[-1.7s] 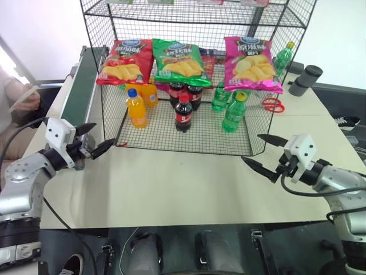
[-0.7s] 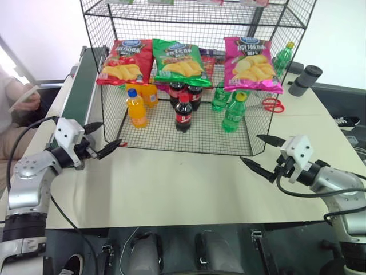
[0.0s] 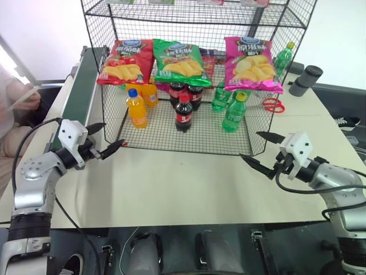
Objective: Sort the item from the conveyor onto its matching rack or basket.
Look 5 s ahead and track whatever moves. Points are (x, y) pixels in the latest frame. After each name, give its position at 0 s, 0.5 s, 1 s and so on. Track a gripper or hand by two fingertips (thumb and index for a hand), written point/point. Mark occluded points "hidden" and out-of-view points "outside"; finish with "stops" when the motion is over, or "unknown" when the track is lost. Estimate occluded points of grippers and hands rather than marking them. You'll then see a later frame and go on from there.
green chip bag: (180, 63) (182, 63) (183, 64) (128, 57) (57, 37) (82, 42) (93, 58) (92, 60) (88, 63) (85, 71) (81, 80)
left gripper: (106, 123)/(125, 139) (109, 120)/(126, 136) (111, 117)/(128, 133) (115, 116)/(131, 133) (115, 116)/(132, 133) (115, 115)/(132, 133) (115, 115)/(132, 133) (116, 116)/(132, 134) (116, 118)/(132, 135) (117, 121)/(133, 137) (116, 121)/(132, 138)
right gripper: (256, 132)/(238, 154) (258, 129)/(241, 151) (260, 126)/(243, 149) (263, 125)/(246, 149) (266, 125)/(249, 149) (266, 125)/(249, 148) (266, 126)/(249, 149) (266, 126)/(249, 150) (265, 127)/(248, 151) (261, 129)/(244, 152) (253, 126)/(237, 148)
hand on the right: outside outside (159, 50)/(171, 49) (96, 32)/(106, 29) (26, 10)/(33, 4) (75, 41)/(81, 31) (100, 66)/(107, 56) (71, 79)/(78, 70) (27, 111)/(34, 107) (21, 148)/(26, 152) (20, 151)/(25, 153)
hand on the left: (31, 85)/(40, 96) (35, 90)/(44, 98) (39, 94)/(49, 101) (41, 94)/(50, 101) (40, 89)/(50, 99) (38, 88)/(48, 99) (40, 91)/(49, 100) (40, 89)/(49, 99) (38, 86)/(48, 97) (31, 87)/(40, 96) (29, 87)/(37, 96)

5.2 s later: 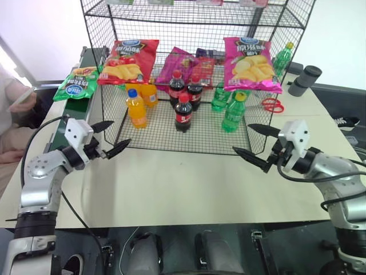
green chip bag: (79, 83) (75, 93) (73, 102) (68, 113) (65, 125) (61, 128) (58, 119) (54, 109) (117, 147) (162, 135) (181, 127)
left gripper: (114, 121)/(132, 139) (68, 132)/(92, 152) (38, 145)/(59, 167) (33, 150)/(51, 171) (36, 148)/(53, 170) (37, 143)/(53, 161) (40, 132)/(49, 142) (42, 121)/(46, 124) (105, 136)/(108, 138) (136, 115)/(139, 116) (150, 105)/(154, 106)
right gripper: (248, 125)/(232, 147) (206, 134)/(197, 158) (187, 143)/(182, 168) (180, 143)/(176, 170) (182, 138)/(177, 164) (183, 135)/(176, 160) (186, 133)/(179, 158) (189, 131)/(181, 156) (206, 149)/(205, 173) (215, 149)/(217, 168) (212, 153)/(213, 166)

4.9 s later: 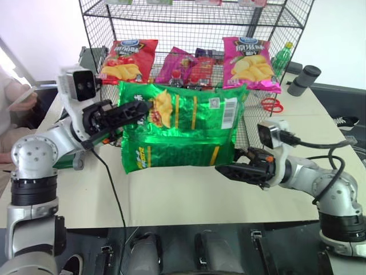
green chip bag: (180, 126) (184, 131) (185, 100) (186, 69) (195, 53) (193, 57) (185, 64) (183, 66) (184, 63) stops
left gripper: (150, 104)/(153, 105) (153, 108)/(156, 109) (129, 109)/(139, 117) (127, 113)/(143, 124) (132, 111)/(153, 126) (132, 107)/(156, 123) (134, 105)/(158, 121) (137, 106)/(161, 121) (138, 106)/(162, 121) (140, 106)/(164, 122) (141, 107)/(165, 122)
right gripper: (214, 151)/(215, 167) (205, 161)/(204, 163) (216, 123)/(215, 126) (218, 74)/(217, 78) (218, 53)/(216, 58) (213, 56)/(211, 60) (206, 59)/(204, 63) (202, 63)/(199, 67) (199, 64)/(197, 67) (197, 64)/(195, 67) (196, 66)/(194, 69)
hand on the right: (14, 155)/(18, 159) (16, 154)/(21, 158) (19, 152)/(23, 155) (19, 148)/(23, 153) outside outside outside outside outside outside outside

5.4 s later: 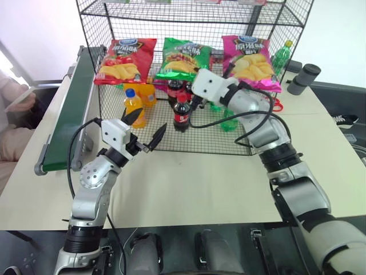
left gripper: (143, 108)/(167, 123) (144, 108)/(168, 123) (145, 108)/(168, 124) (146, 108)/(169, 124) (147, 109)/(170, 124) (147, 108)/(171, 124) (147, 108)/(171, 124) (148, 108)/(172, 124) stops
right gripper: (196, 68)/(193, 70) (197, 68)/(194, 70) (195, 69)/(192, 71) (194, 68)/(192, 70) (196, 65)/(195, 67) (201, 58)/(191, 83) (201, 63)/(189, 95) (204, 64)/(190, 99) (200, 72)/(191, 91) (196, 77)/(194, 81) (200, 65)/(195, 74)

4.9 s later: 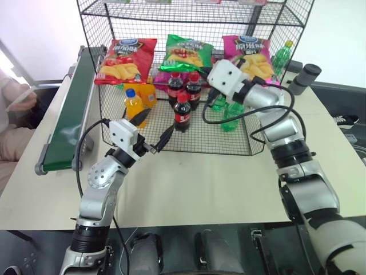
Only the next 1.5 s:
left gripper: (151, 108)/(174, 124) (151, 108)/(174, 124) (147, 114)/(169, 130) (130, 139)/(146, 156)
right gripper: (200, 67)/(197, 70) (204, 62)/(192, 86) (219, 83)/(209, 106) (251, 137)/(242, 159)

